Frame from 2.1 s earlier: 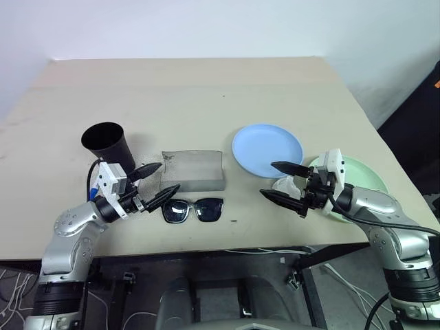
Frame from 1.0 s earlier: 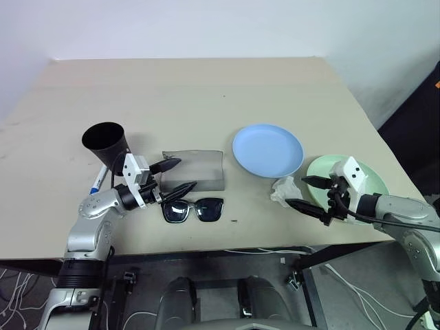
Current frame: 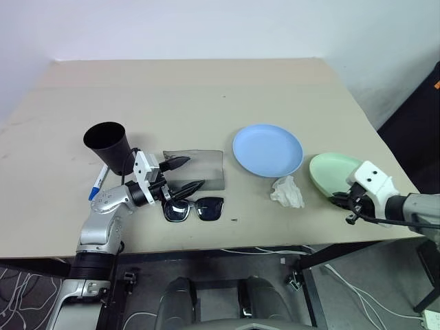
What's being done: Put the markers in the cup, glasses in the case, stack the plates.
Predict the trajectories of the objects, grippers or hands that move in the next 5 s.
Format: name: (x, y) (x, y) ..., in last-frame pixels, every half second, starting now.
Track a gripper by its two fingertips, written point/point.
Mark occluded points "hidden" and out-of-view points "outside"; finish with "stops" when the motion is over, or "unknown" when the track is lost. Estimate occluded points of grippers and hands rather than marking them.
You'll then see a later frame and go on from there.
green plate: (346, 181) (307, 126) (284, 138) (273, 145) (268, 148) stops
crumpled white tissue: (287, 192) (287, 192) (287, 192) (287, 192) (288, 192) (288, 190) (289, 188) (282, 125) (274, 155) (270, 154) hidden
left gripper: (190, 158)/(206, 181) (184, 155)/(201, 177) (180, 155)/(197, 176) (178, 156)/(195, 177) (176, 156)/(194, 177) (175, 156)/(193, 178) (175, 157)/(192, 178) (162, 157)/(181, 178) (150, 168)/(171, 188) (132, 174)/(156, 193) (124, 174)/(150, 191)
right gripper: (333, 195)/(328, 199) (301, 148)/(296, 154) (281, 152)/(274, 166) (271, 152)/(262, 177) (281, 156)/(270, 179) (284, 174)/(278, 188) (287, 192)/(286, 196) (277, 131)/(272, 134) (268, 133)/(252, 152) (220, 153)/(216, 176) (193, 196)/(197, 222)

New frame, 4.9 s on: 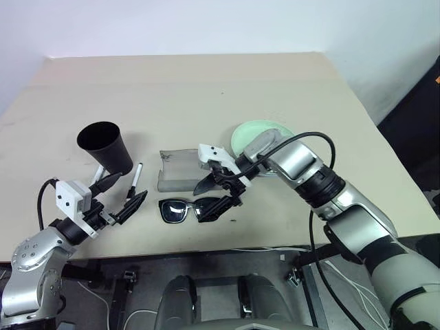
black sunglasses: (190, 210) (190, 210) (187, 212) (186, 198) (184, 170) (179, 165) (183, 176) (186, 181) stops
grey glasses case: (190, 172) (190, 172) (190, 172) (190, 172) (190, 172) (187, 172) (187, 173) (186, 176) (186, 176) (186, 176) (184, 181)
white marker with blue cap: (96, 180) (96, 180) (96, 180) (96, 180) (95, 181) (91, 183) stops
left gripper: (122, 173)/(148, 190) (133, 175)/(157, 192) (132, 177)/(156, 193) (125, 182)/(151, 199) (115, 186)/(141, 204) (117, 189)/(143, 207) (123, 189)/(149, 207) (128, 184)/(153, 202) (126, 186)/(152, 204) (124, 186)/(150, 204) (121, 186)/(146, 203)
right gripper: (193, 195)/(198, 221) (190, 199)/(193, 225) (187, 205)/(188, 217) (186, 194)/(186, 201) (184, 167)/(184, 173) (178, 162)/(178, 168) (180, 170)/(181, 178) (179, 157)/(179, 178) (177, 124)/(175, 126) (180, 133)/(178, 136) (181, 151)/(180, 154)

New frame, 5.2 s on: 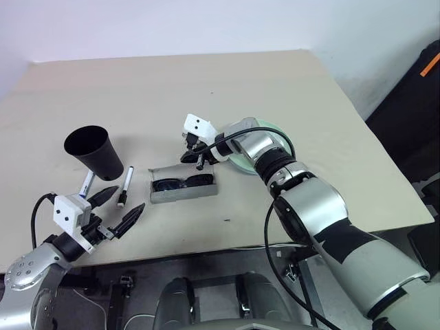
white marker with blue cap: (87, 186) (87, 185) (88, 185) (88, 185) (88, 185) (64, 170) (24, 147) (5, 110) (42, 87) (85, 109) (87, 118)
left gripper: (119, 186)/(145, 203) (91, 184)/(122, 197) (63, 183)/(99, 190) (53, 182)/(89, 186) (68, 184)/(99, 185) (53, 172)/(75, 172) (20, 152)/(32, 152) (4, 117)/(12, 117) (38, 92)/(50, 92) (80, 114)/(91, 114) (81, 123)/(93, 123)
right gripper: (181, 158)/(180, 162) (181, 162)/(181, 165) (182, 162)/(181, 166) (186, 162)/(185, 165) (194, 161)/(193, 164) (195, 156)/(193, 161) (193, 148)/(190, 158) (193, 139)/(188, 158) (199, 131)/(189, 158) (207, 128)/(194, 154) (211, 128)/(197, 154)

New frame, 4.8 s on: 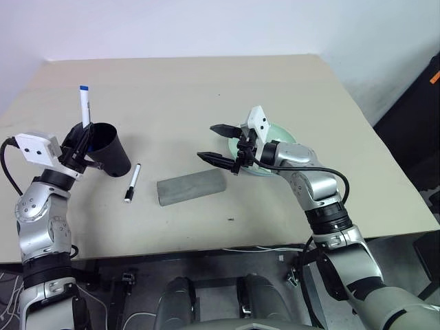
white marker with blue cap: (87, 118) (87, 118) (87, 117) (114, 148) (112, 151) stops
white marker with black cap: (133, 183) (133, 183) (133, 183) (133, 183) (133, 183) (133, 183) (133, 183) (133, 183) (136, 181) (142, 179) (136, 136)
left gripper: (80, 123)/(92, 123) (82, 122)/(93, 122) (82, 122)/(93, 122) (79, 120)/(100, 123) (68, 115)/(102, 121) (68, 119)/(106, 126) (90, 149)/(125, 154) (112, 180)/(144, 182) (126, 186)/(150, 187) (136, 183)/(148, 184) (132, 141)/(141, 142)
right gripper: (210, 127)/(197, 153) (212, 129)/(199, 155) (212, 128)/(199, 154) (213, 129)/(199, 155) (211, 125)/(197, 150) (213, 118)/(198, 143) (215, 126)/(202, 151) (217, 133)/(206, 159) (222, 134)/(209, 160) (225, 133)/(211, 158) (228, 134)/(214, 158)

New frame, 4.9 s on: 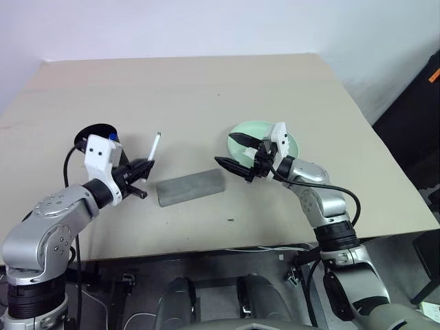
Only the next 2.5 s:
white marker with black cap: (151, 155) (76, 60) (70, 97) hidden hidden hidden
left gripper: (147, 159)/(155, 161) (71, 66)/(84, 67) (67, 100)/(78, 100) (64, 111)/(93, 114) (68, 133)/(103, 144) (80, 155)/(112, 173)

